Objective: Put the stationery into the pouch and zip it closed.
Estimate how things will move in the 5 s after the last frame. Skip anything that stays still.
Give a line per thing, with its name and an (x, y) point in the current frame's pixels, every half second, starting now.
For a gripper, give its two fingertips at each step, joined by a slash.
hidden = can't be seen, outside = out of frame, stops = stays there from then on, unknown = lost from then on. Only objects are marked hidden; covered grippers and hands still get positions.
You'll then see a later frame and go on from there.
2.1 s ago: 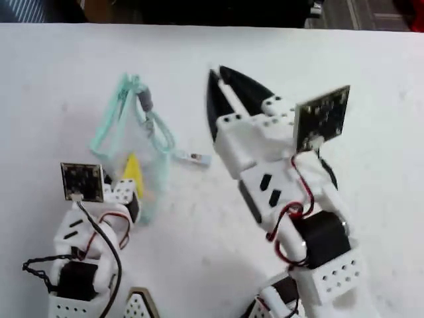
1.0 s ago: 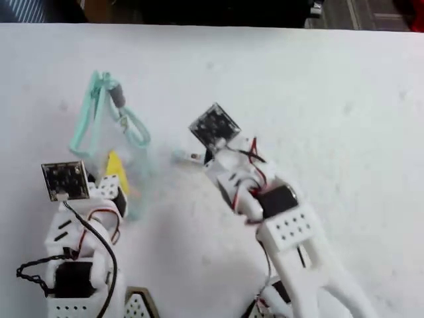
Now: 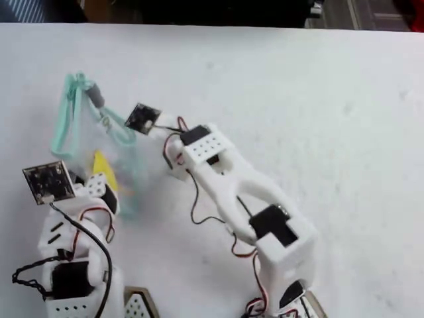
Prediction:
clear pouch with mint zipper: (98, 144) (99, 144) (140, 139) (155, 142) (165, 145) (166, 147) (168, 147) (170, 149) (172, 151) stops
small pale blue eraser: hidden hidden hidden hidden (256, 95) (246, 114) (231, 121) (157, 130) (150, 120) (156, 113) hidden
left gripper: (87, 154)/(97, 150) (89, 154)/(98, 150) (129, 150)/(140, 147) (144, 149)/(154, 148) (156, 151)/(166, 152) (157, 152)/(167, 154) (158, 154)/(172, 156) (160, 156)/(175, 161) (162, 160)/(179, 167) (164, 161)/(183, 172) (164, 161)/(184, 172)
right gripper: (184, 166)/(197, 148) (189, 165)/(196, 151) (210, 159)/(218, 148) (243, 139)/(255, 132) (247, 98)/(264, 94) (231, 109)/(252, 98) (216, 113)/(238, 101) (139, 125)/(157, 110) (133, 116)/(150, 103) (142, 109)/(158, 98) (140, 96)/(153, 88)

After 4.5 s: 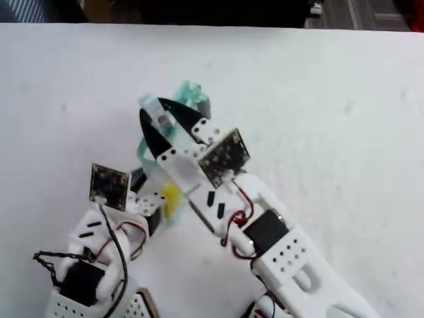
clear pouch with mint zipper: (174, 151) (174, 151) (174, 151) (174, 151) (174, 151) (176, 151) (176, 151) (178, 151) (179, 148) (178, 143) (178, 138)
left gripper: (164, 161)/(183, 172) (164, 161)/(184, 172) (164, 161)/(185, 172) (164, 161)/(185, 172) (164, 159)/(185, 171) (164, 159)/(185, 172) (164, 160)/(186, 173) (164, 162)/(188, 176) (164, 165)/(190, 178) (163, 166)/(192, 178) (162, 168)/(194, 178)
right gripper: (142, 109)/(158, 98) (140, 96)/(153, 88) (138, 84)/(147, 78) (134, 79)/(140, 75) (128, 103)/(134, 99) (154, 119)/(159, 115) (161, 129)/(170, 124) (160, 129)/(188, 121) (162, 130)/(194, 120) (165, 131)/(192, 121) (169, 133)/(191, 123)

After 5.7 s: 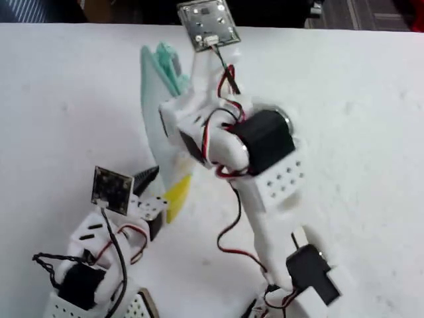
clear pouch with mint zipper: (174, 119) (182, 111) (194, 121) (224, 171) (237, 199) (238, 190) (235, 166) (229, 169) (222, 179) (217, 187) (217, 186)
orange pen: hidden hidden hidden hidden hidden (252, 159) (257, 142) hidden hidden hidden hidden
left gripper: (159, 166)/(191, 175) (153, 166)/(187, 177) (112, 160)/(149, 170) (56, 154)/(101, 152) (155, 159)/(188, 170) (188, 178)/(214, 195) (182, 184)/(201, 202) (168, 173)/(189, 189) (153, 159)/(178, 172) (145, 149)/(173, 162) (163, 160)/(190, 181)
right gripper: (176, 111)/(188, 103) (178, 102)/(194, 95) (187, 121)/(195, 112) (215, 176)/(218, 166) (229, 214)/(228, 202) (230, 203)/(229, 190) (229, 172)/(231, 159) (226, 166)/(228, 155) (222, 167)/(225, 156) (218, 169)/(220, 157) (215, 176)/(216, 164)

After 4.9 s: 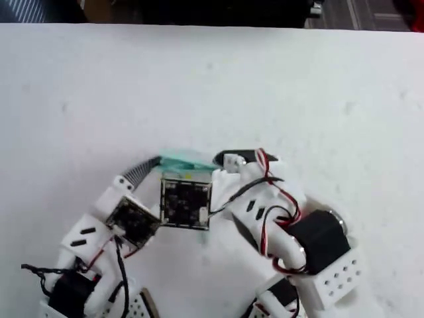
clear pouch with mint zipper: (215, 185) (224, 189) (218, 183) (215, 189) (211, 194) (213, 184) (196, 148) (191, 141) (189, 143) stops
left gripper: (163, 157)/(189, 174) (163, 173)/(193, 212) (168, 179)/(205, 210) (178, 187)/(206, 213) (187, 191)/(202, 215) (185, 184)/(203, 219) (176, 157)/(188, 167) (174, 151)/(185, 156) stops
right gripper: (213, 172)/(214, 160) (224, 189)/(223, 176) (224, 197)/(219, 179) (218, 195)/(213, 180) (208, 187)/(206, 172) (207, 176)/(211, 159) (203, 127)/(230, 86) (188, 134)/(213, 103) (174, 149)/(191, 134) (175, 141)/(186, 129) (170, 138)/(181, 127)

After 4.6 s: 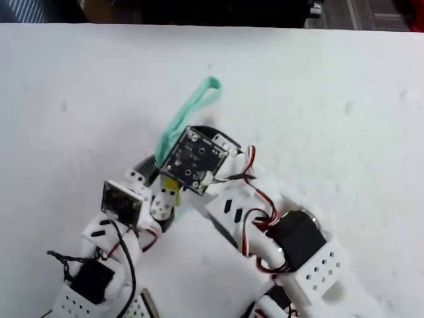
clear pouch with mint zipper: (189, 144) (186, 144) (187, 144) (183, 147) (185, 147) (192, 147) (197, 147) (200, 142) (201, 140) (200, 141) (198, 142)
left gripper: (174, 151)/(185, 156) (171, 150)/(182, 155) (171, 150)/(182, 155) (164, 156)/(180, 164) (166, 153)/(176, 158) (175, 158)/(184, 159) (177, 157)/(186, 159) (177, 159)/(186, 161) (178, 160)/(187, 162) (177, 161)/(186, 163) (176, 163)/(185, 165)
right gripper: (175, 139)/(185, 128) (169, 138)/(180, 127) (174, 140)/(185, 131) (171, 146)/(180, 137) (174, 144)/(180, 138) (187, 108)/(193, 101) (204, 97)/(211, 91) (230, 80)/(236, 75) (243, 73)/(250, 68) (227, 90)/(241, 84) (196, 120)/(223, 111)

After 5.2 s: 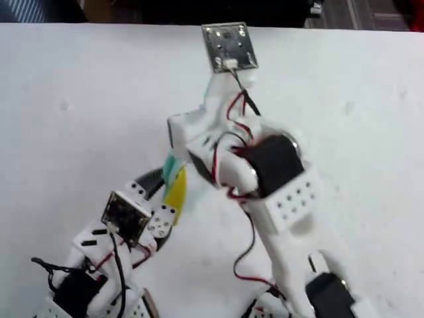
clear pouch with mint zipper: (197, 142) (199, 138) (201, 134) (206, 131) (209, 137) (211, 149) (212, 159) stops
small pale blue eraser: hidden hidden hidden (175, 142) (175, 145) (174, 150) (174, 154) stops
orange pen: hidden hidden hidden (192, 109) (194, 116) (198, 127) (201, 135) stops
grey pen with brown cap: hidden hidden hidden (193, 119) (194, 126) (197, 138) (199, 147) stops
teal and white glue stick: hidden hidden hidden (180, 152) (180, 155) (179, 161) (179, 165) stops
left gripper: (176, 164)/(185, 166) (178, 169)/(196, 179) (161, 167)/(186, 176) (113, 152)/(145, 150) (96, 146)/(128, 139) (98, 144)/(127, 138) (98, 143)/(123, 138) (89, 143)/(105, 141) (79, 143)/(87, 144) (66, 167)/(69, 168) (61, 195)/(64, 197)
right gripper: (184, 133)/(216, 123) (192, 122)/(210, 117) (205, 110)/(215, 108) (228, 97)/(237, 93) (243, 102)/(252, 98) (253, 119)/(262, 116) (264, 132)/(273, 130) (280, 130)/(288, 129) (297, 128)/(304, 128) (320, 168)/(327, 167) (316, 206)/(323, 204)

